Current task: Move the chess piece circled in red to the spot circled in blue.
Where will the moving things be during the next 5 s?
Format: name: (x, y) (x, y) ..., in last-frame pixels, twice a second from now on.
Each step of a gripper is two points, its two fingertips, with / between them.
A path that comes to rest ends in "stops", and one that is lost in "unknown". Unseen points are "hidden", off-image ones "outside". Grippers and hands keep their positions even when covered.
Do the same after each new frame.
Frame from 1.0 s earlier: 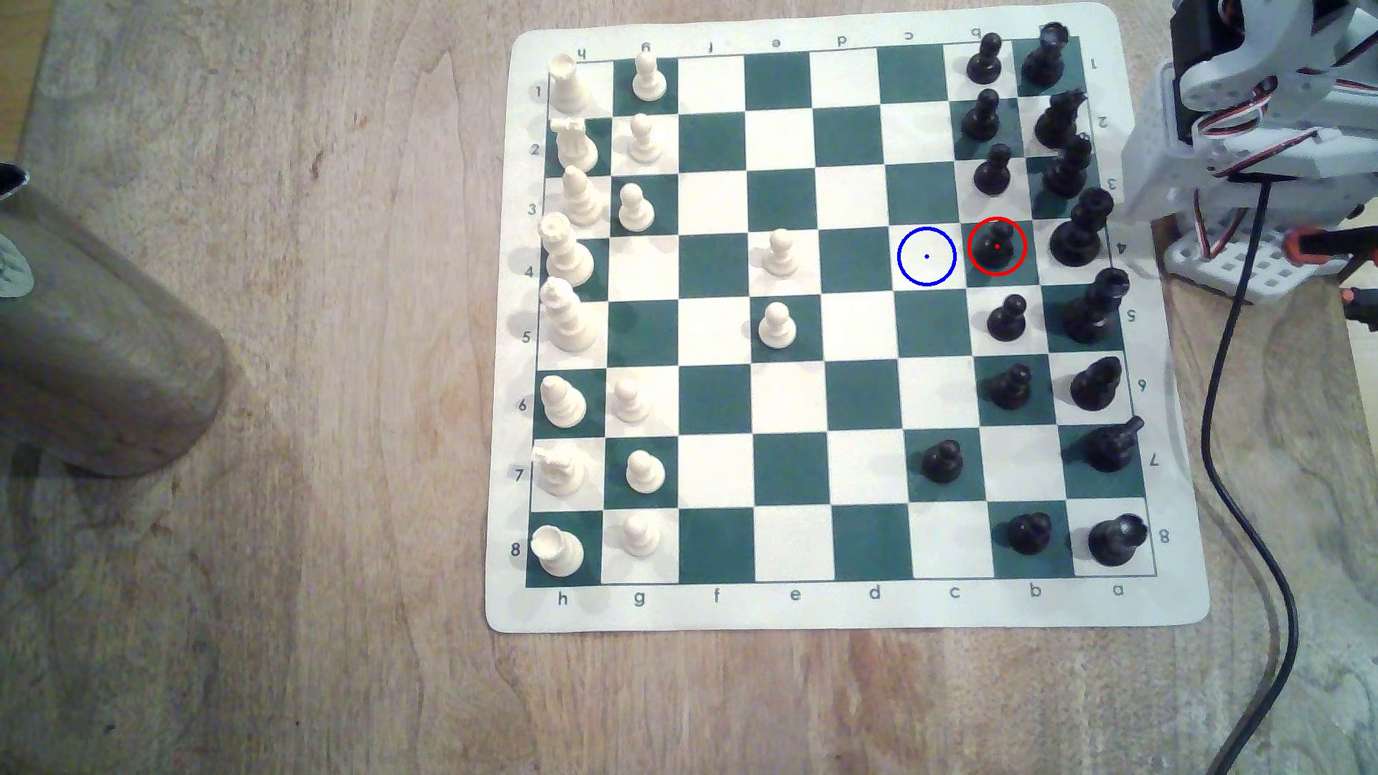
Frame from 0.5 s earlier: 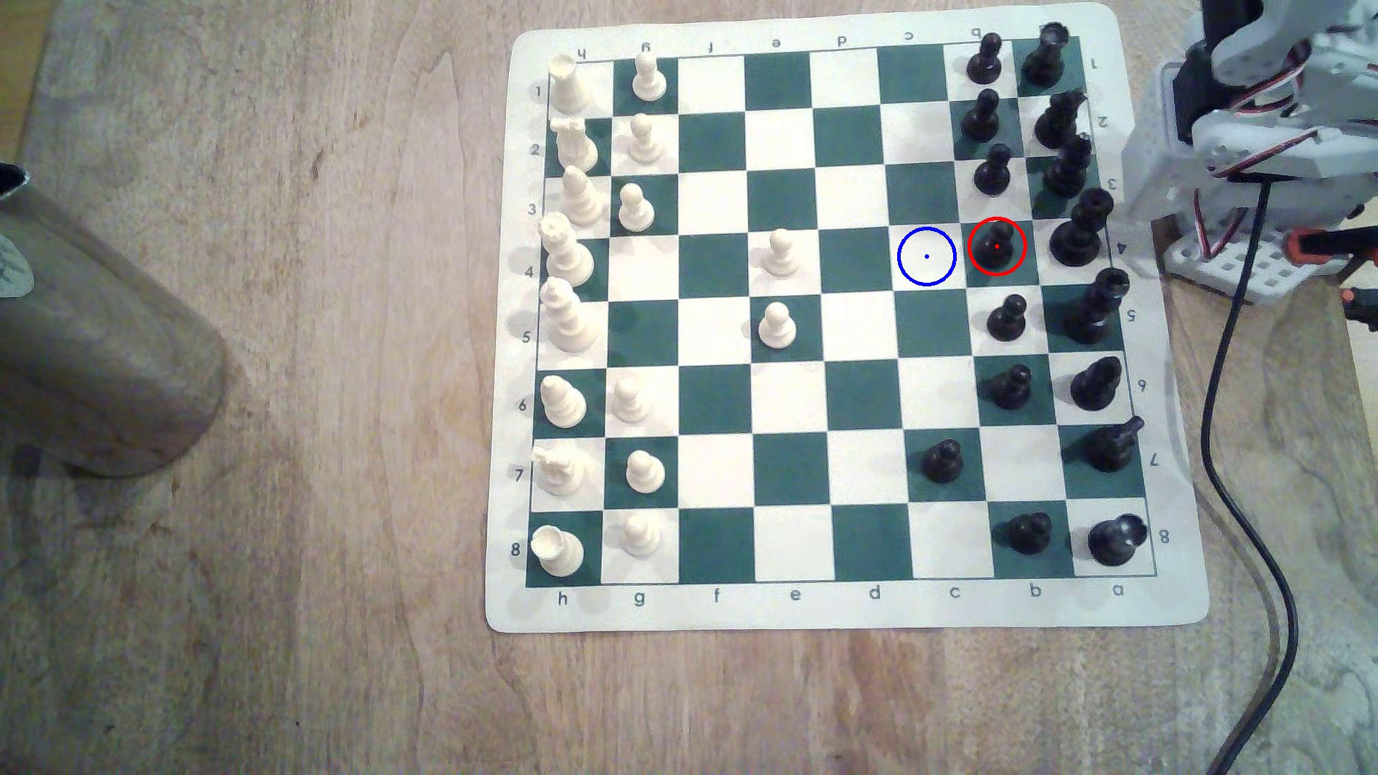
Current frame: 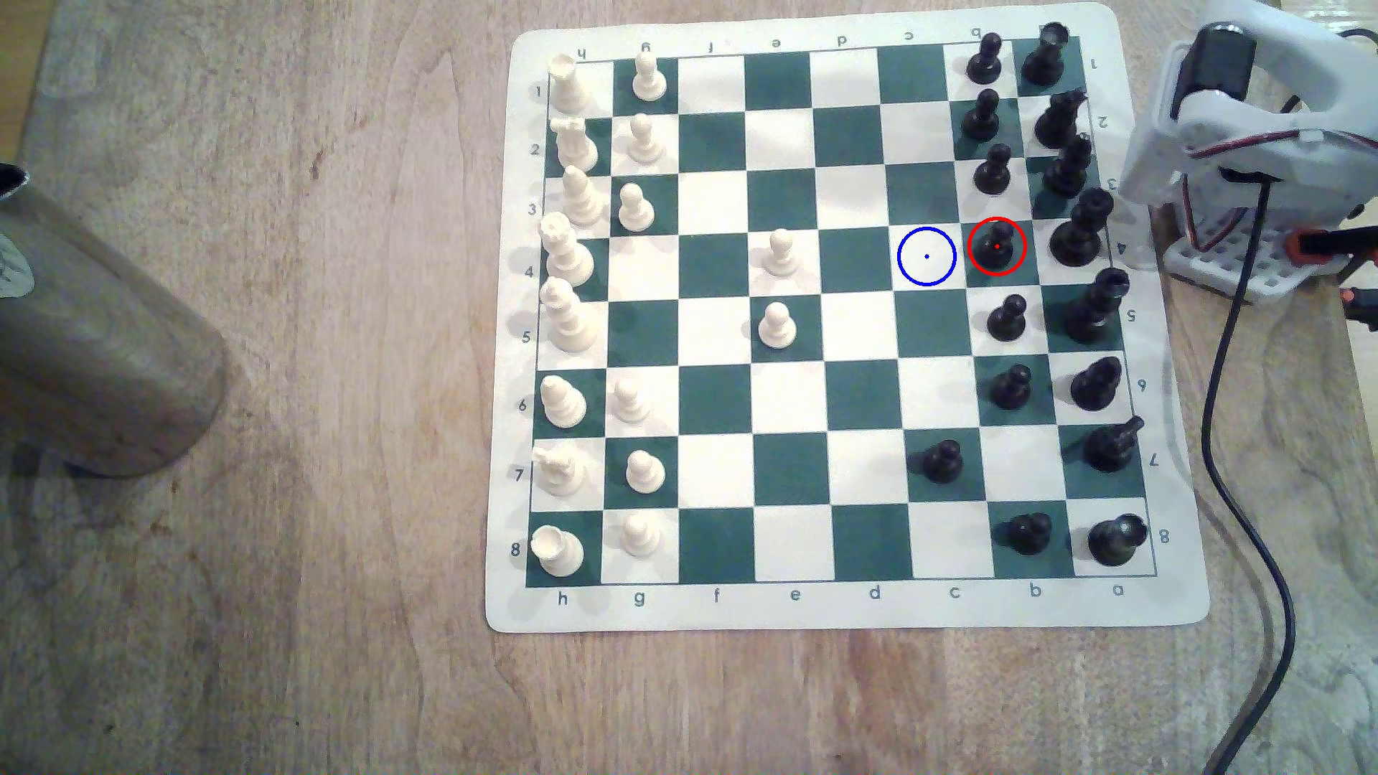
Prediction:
black pawn: (995, 245) (995, 245) (995, 245) (995, 245) (995, 245) (995, 245) (993, 245) (989, 245) (1002, 242) (984, 227) (950, 236)
gripper: outside (1003, 70)/(1000, 54) (1055, 209)/(1039, 175) (1034, 214)/(1021, 177) (1021, 228)/(1011, 194) (1009, 239)/(998, 204) (1000, 241)/(990, 209) (997, 250)/(989, 228) (1001, 250)/(998, 239) (993, 229)/(989, 217) (928, 250)/(925, 239)

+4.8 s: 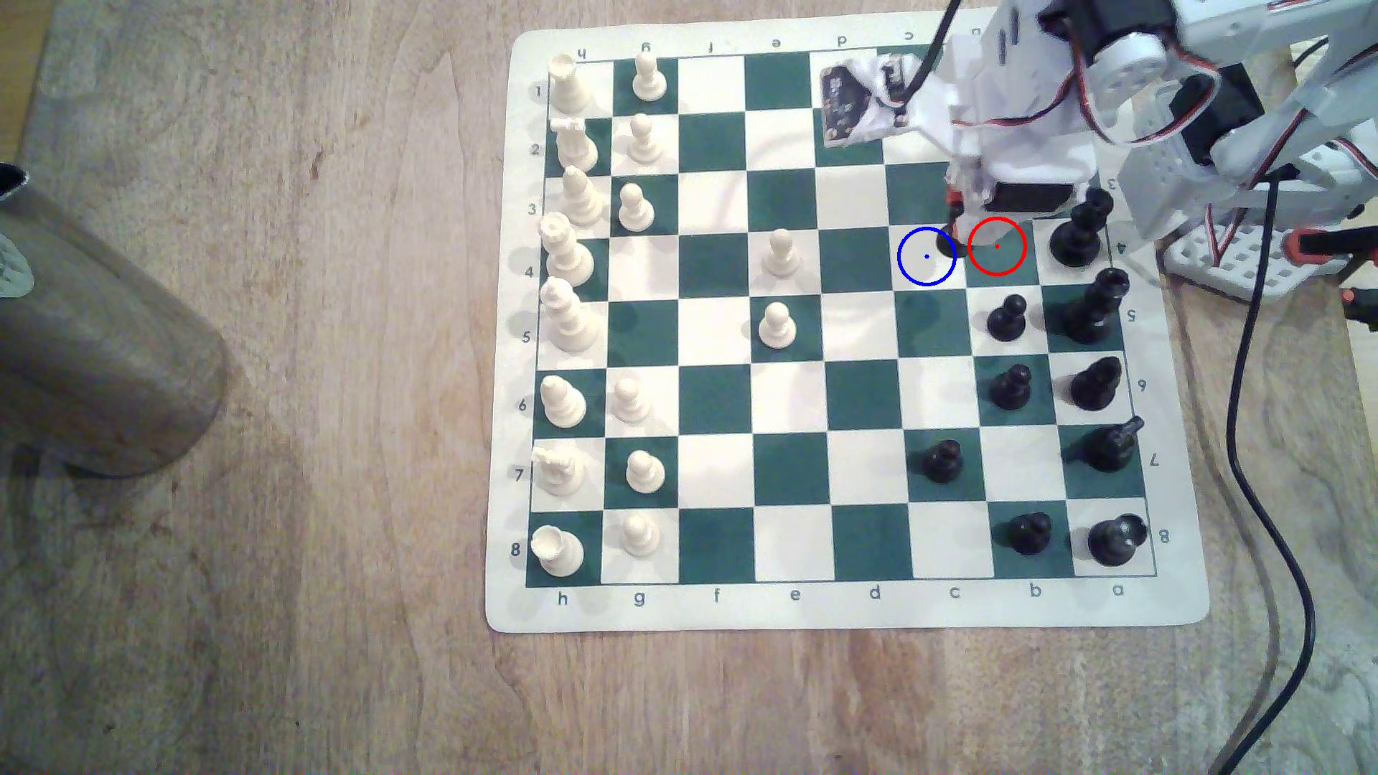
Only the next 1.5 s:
gripper: (955, 243)/(951, 232) (915, 251)/(912, 240) stops

